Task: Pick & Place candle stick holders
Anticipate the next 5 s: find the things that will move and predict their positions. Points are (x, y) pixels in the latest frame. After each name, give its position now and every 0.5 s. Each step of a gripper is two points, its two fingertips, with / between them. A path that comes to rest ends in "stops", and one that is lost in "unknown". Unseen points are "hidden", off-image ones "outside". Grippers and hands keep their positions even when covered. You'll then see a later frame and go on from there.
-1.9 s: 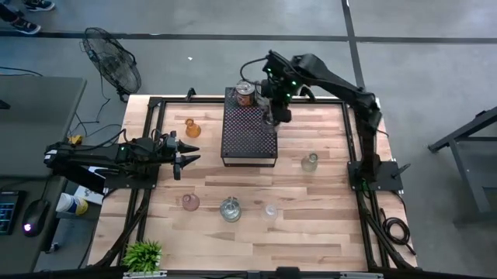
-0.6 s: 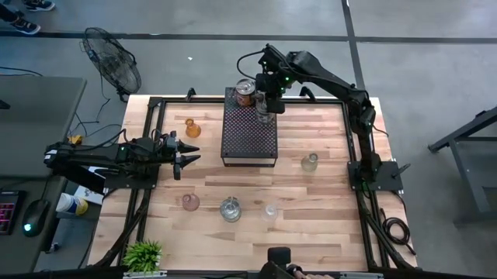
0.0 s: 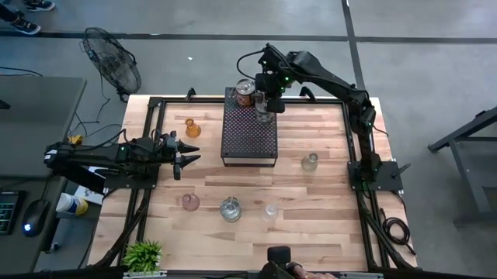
robot's left gripper: (199, 149)/(200, 156) (199, 149)/(200, 156) (199, 149)/(200, 156) (199, 149)/(200, 156) (199, 149)/(200, 156) (202, 148)/(203, 155) (211, 155)/(212, 161) (218, 171)/(219, 177) (219, 186)/(222, 191) (222, 189)/(227, 195) (225, 197)/(230, 202)
robot's right gripper: (265, 96)/(265, 96) (265, 97)/(265, 91) (271, 92)/(272, 85) (278, 100)/(279, 93) (281, 112)/(282, 105) (284, 124)/(285, 117) (286, 142)/(287, 135) (287, 151)/(288, 143) (289, 149)/(290, 142) (289, 151)/(290, 144) (289, 155)/(289, 148)

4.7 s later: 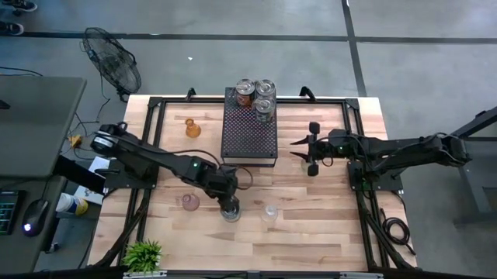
tin can with pale green label: (231, 209) (231, 209) (231, 209) (233, 209) (236, 208) (238, 206) (240, 194) (239, 168) (237, 141) (237, 122) (238, 117)
robot's left gripper: (225, 193)/(230, 199) (223, 197)/(228, 202) (224, 199)/(226, 201) (225, 200)/(225, 201) (228, 200)/(228, 200) (232, 197)/(232, 197) (232, 191)/(232, 191) (235, 160)/(235, 160) (233, 130)/(233, 130) (227, 109)/(227, 109) (230, 108)/(230, 108)

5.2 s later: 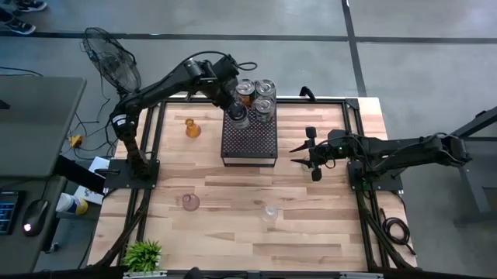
robot's left gripper: (231, 106)/(231, 106) (237, 105)/(237, 105) (236, 99)/(236, 99) (236, 99)/(236, 99) (237, 99)/(237, 99) (238, 99)/(238, 99) (236, 97)/(240, 99) (220, 92)/(224, 95) (215, 94)/(220, 97) (200, 108)/(205, 110) (190, 116)/(195, 117)

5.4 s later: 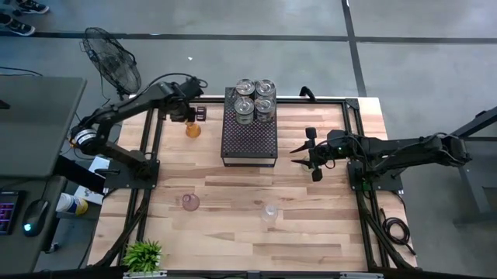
robot's left gripper: (186, 119)/(191, 119) (184, 119)/(193, 119) (180, 118)/(190, 118) (179, 119)/(189, 119) (180, 121)/(190, 121) (183, 121)/(190, 120) (184, 120)/(191, 119) (185, 123)/(191, 122) (188, 124)/(192, 123) stops

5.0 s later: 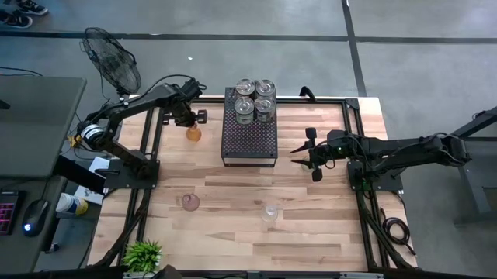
amber glass candlestick holder: (193, 132) (193, 128) (193, 126) (192, 121) (203, 121) (218, 123) (227, 127) (230, 129) (233, 131) stops
robot's left gripper: (190, 125)/(191, 125) (188, 123)/(189, 123) (187, 122)/(187, 122) (182, 115)/(183, 115) (194, 118)/(195, 118) (210, 118)/(211, 118) (219, 119)/(220, 119) (227, 119)/(228, 119) (228, 126)/(229, 126) stops

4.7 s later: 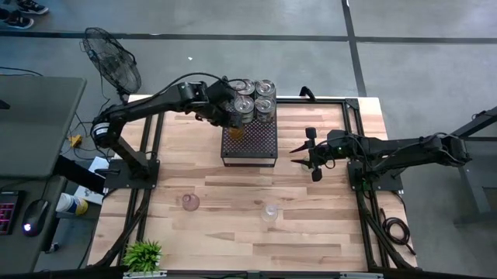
robot's left gripper: (230, 124)/(231, 124) (229, 123)/(231, 123) (231, 120)/(233, 121) (231, 121)/(233, 121) (233, 121)/(235, 122) (231, 122)/(236, 123) (231, 119)/(237, 121) (232, 107)/(237, 108) (220, 107)/(226, 111) (211, 112)/(216, 117) (232, 134)/(235, 140)
robot's right gripper: (290, 160)/(289, 153) (290, 160)/(289, 153) (290, 160)/(289, 153) (290, 160)/(289, 153) (290, 160)/(289, 153) (290, 160)/(289, 153) (290, 160)/(289, 153) (290, 160)/(289, 153) (290, 157)/(289, 150) (291, 151)/(292, 144) (295, 139)/(296, 132)

